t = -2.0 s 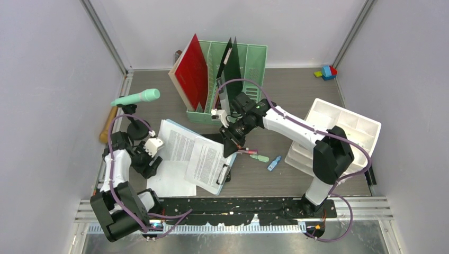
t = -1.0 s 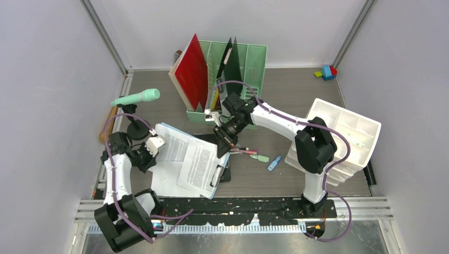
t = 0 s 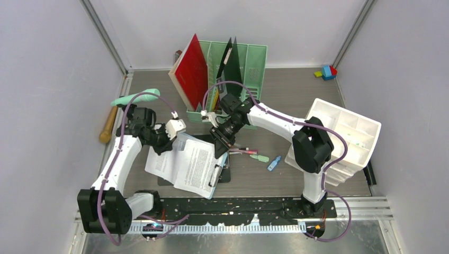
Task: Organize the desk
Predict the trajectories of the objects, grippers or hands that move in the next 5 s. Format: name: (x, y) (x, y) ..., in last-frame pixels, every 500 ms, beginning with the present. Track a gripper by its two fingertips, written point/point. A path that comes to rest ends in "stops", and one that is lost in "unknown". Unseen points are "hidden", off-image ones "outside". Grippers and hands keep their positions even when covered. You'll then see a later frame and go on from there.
blue clipboard with papers: (189, 163) (188, 163) (184, 165) (184, 163) (187, 162) (192, 154) (197, 140) (201, 116) (206, 105) (209, 84) (210, 75)
robot's left gripper: (172, 148)/(172, 149) (168, 148)/(169, 148) (169, 149)/(169, 149) (167, 148)/(168, 149) (160, 139)/(170, 151) (157, 126)/(170, 143) (162, 127)/(173, 146) (160, 114)/(170, 137) (159, 105)/(168, 129) (163, 83)/(170, 109) (171, 73)/(178, 96)
robot's right gripper: (216, 158)/(216, 156) (214, 159)/(216, 156) (209, 157)/(211, 155) (209, 155)/(209, 155) (217, 155)/(217, 155) (218, 150)/(218, 150) (220, 140)/(220, 140) (227, 124)/(227, 124) (238, 117)/(238, 117) (242, 96)/(242, 97) (241, 90)/(241, 90)

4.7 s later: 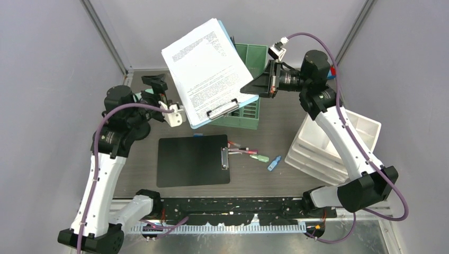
blue clipboard with papers: (210, 73) (210, 76) (210, 79) (209, 80) (208, 81) (205, 75) (186, 42) (177, 21) (201, 33) (229, 37) (242, 41)
robot's left gripper: (166, 75)/(173, 100) (180, 78)/(185, 99) (202, 95)/(202, 106) (202, 94)/(201, 102) (201, 96)/(201, 97) (201, 94)/(201, 94) (182, 49)/(182, 50) (161, 28)/(161, 28) (192, 25)/(193, 25) (219, 24)/(220, 24) (238, 36)/(238, 36)
robot's right gripper: (242, 90)/(242, 90) (241, 91)/(241, 91) (242, 93)/(242, 94) (243, 96)/(243, 96) (243, 97)/(243, 98) (248, 92)/(248, 98) (266, 76)/(265, 82) (272, 74)/(274, 81) (280, 72)/(283, 80) (287, 73)/(290, 80) (291, 73)/(294, 81)

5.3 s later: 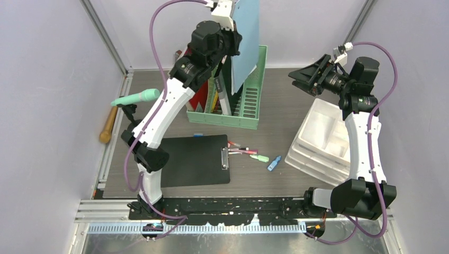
blue clipboard with papers: (245, 42) (251, 59) (253, 64) (255, 65) (257, 70) (256, 76) stops
robot's left gripper: (241, 36)/(242, 36) (250, 50)/(250, 50) (251, 69)/(252, 69) (252, 62)/(252, 62) (254, 64)/(254, 64) (244, 80)/(253, 82) (234, 72)/(255, 80) (202, 96)/(218, 116) (168, 151)/(177, 171) (159, 161)/(169, 180) (158, 161)/(167, 179)
robot's right gripper: (291, 74)/(294, 82) (290, 75)/(293, 83) (289, 77)/(292, 85) (289, 77)/(292, 85) (289, 78)/(292, 86) (289, 79)/(291, 87) (288, 81)/(291, 88) (260, 102)/(269, 100) (231, 150)/(239, 139) (224, 147)/(236, 140) (222, 148)/(234, 142)

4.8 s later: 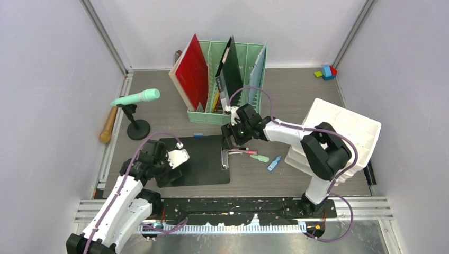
black clipboard: (194, 161) (194, 161) (194, 161) (190, 158) (191, 157) (198, 135) (204, 109) (211, 84) (212, 73) (213, 67) (215, 68)
robot's left gripper: (157, 160)/(167, 179) (158, 159)/(166, 178) (159, 157)/(166, 177) (158, 157)/(166, 176) (158, 151)/(166, 171) (153, 125)/(167, 147) (157, 101)/(175, 121) (179, 91)/(195, 113) (197, 80)/(209, 106) (216, 73)/(221, 93) (214, 73)/(218, 85)
robot's right gripper: (223, 147)/(235, 141) (218, 145)/(229, 139) (215, 148)/(225, 142) (214, 141)/(217, 140) (215, 141)/(217, 140) (219, 126)/(221, 125) (230, 97)/(231, 98) (241, 64)/(242, 64) (253, 50)/(253, 50) (255, 52)/(254, 53) (257, 53)/(257, 54)

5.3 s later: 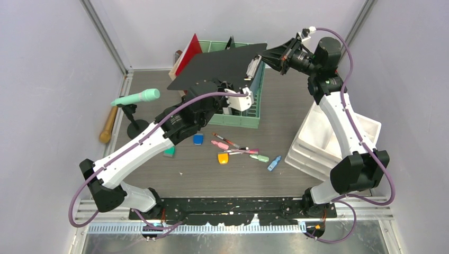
black clipboard: (217, 69) (217, 53) (229, 24) (241, 19) (247, 30) (252, 41) (258, 47) (263, 52) (262, 63) (260, 71) (260, 74)
robot's left gripper: (216, 79)/(217, 80) (215, 64)/(215, 64) (215, 26)/(216, 27) (249, 42)/(249, 42) (258, 52)/(258, 52) (251, 50)/(251, 50) (255, 53)/(255, 53) (261, 54)/(261, 54) (259, 57)/(261, 57) (257, 60)/(260, 60) (258, 61)/(263, 62)
robot's right gripper: (258, 54)/(258, 55) (272, 43)/(271, 56) (301, 40)/(298, 52) (315, 42)/(312, 54) (318, 45)/(315, 57) stops

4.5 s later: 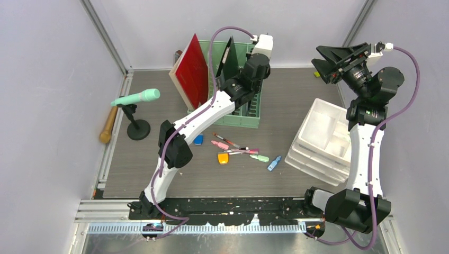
robot's left gripper: (257, 60)/(260, 60) (258, 60)/(263, 61) (258, 54)/(259, 54) (255, 51)/(256, 51) (255, 59)/(264, 60) (263, 53)/(273, 56) (269, 54)/(269, 54) (273, 48)/(274, 49) (244, 36)/(262, 44) (217, 72)/(233, 83) (221, 81)/(235, 92)
robot's right gripper: (319, 47)/(314, 59) (319, 48)/(315, 60) (319, 49)/(315, 61) (319, 50)/(314, 62) (319, 51)/(314, 63) (319, 52)/(314, 63) (319, 51)/(315, 63) (319, 52)/(315, 63) (310, 50)/(314, 61) (265, 56)/(278, 63) (253, 67)/(265, 69)

